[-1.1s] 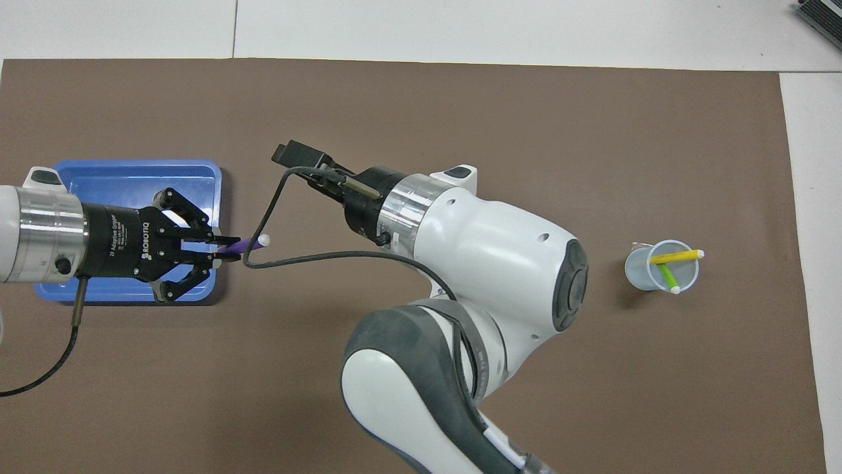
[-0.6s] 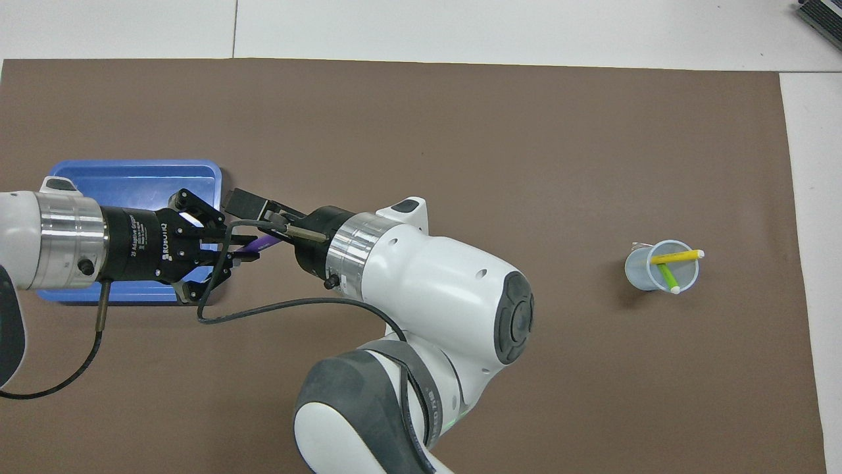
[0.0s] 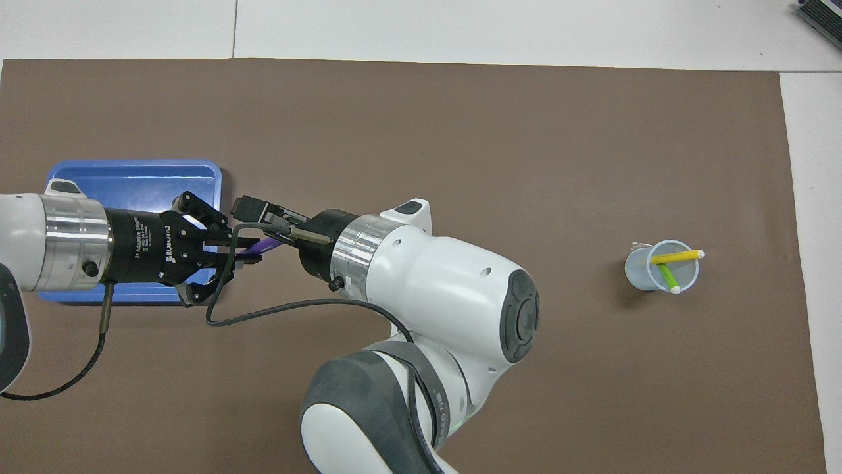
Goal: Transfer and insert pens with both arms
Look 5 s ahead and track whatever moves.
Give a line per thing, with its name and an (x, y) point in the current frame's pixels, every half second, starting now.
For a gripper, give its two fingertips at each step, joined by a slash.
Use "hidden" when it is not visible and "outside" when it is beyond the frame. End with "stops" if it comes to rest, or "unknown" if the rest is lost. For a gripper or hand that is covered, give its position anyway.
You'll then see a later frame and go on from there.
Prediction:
purple pen: (261, 246) (258, 248) (258, 248) (258, 248) (276, 237) (377, 227) (534, 227) (633, 246) (672, 257) (665, 260) (659, 261)
robot's left gripper: (254, 243)/(256, 255) (253, 243)/(254, 255) (253, 244)/(254, 255) (253, 243)/(254, 255) (243, 223)/(250, 273) (229, 241)/(206, 301) (162, 258)/(113, 293) (120, 251)/(57, 275) (118, 236)/(55, 260) (86, 215)/(14, 239) (84, 205)/(7, 226)
robot's right gripper: (277, 224)/(237, 206) (291, 238)/(254, 226) (284, 237)/(260, 229) (278, 234)/(267, 231) (290, 223)/(279, 220) (383, 193)/(373, 193) (542, 200)/(531, 204) (691, 216)/(682, 223) (676, 243)/(667, 249) (675, 245)/(663, 254) (714, 240)/(670, 273)

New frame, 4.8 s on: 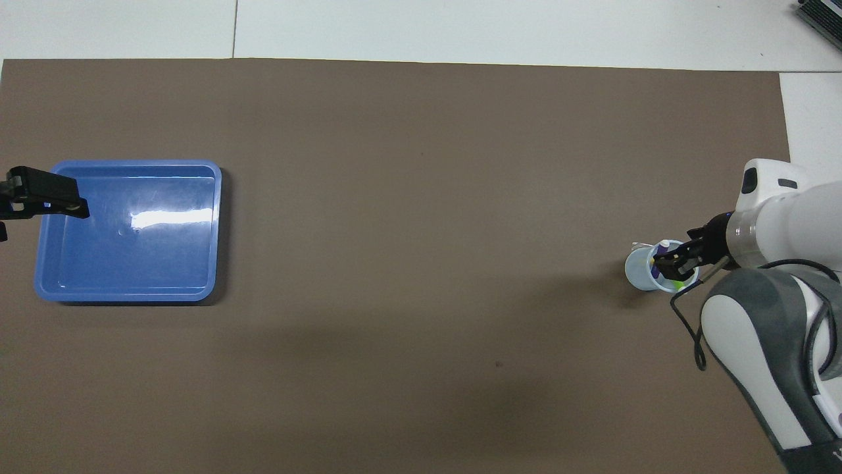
robot's left gripper: (79, 208)/(1, 230) (91, 206)/(16, 227) (113, 210)/(42, 227) (106, 207)/(34, 223) (103, 204)/(30, 220) (101, 201)/(27, 216) stops
robot's right gripper: (692, 237)/(660, 260) (751, 251)/(701, 289) (750, 220)/(694, 255) (742, 223)/(687, 252) (740, 218)/(683, 242) (743, 218)/(685, 242) (743, 218)/(685, 242) (744, 218)/(686, 242) (748, 218)/(690, 242) (762, 221)/(697, 236) (767, 217)/(703, 235)

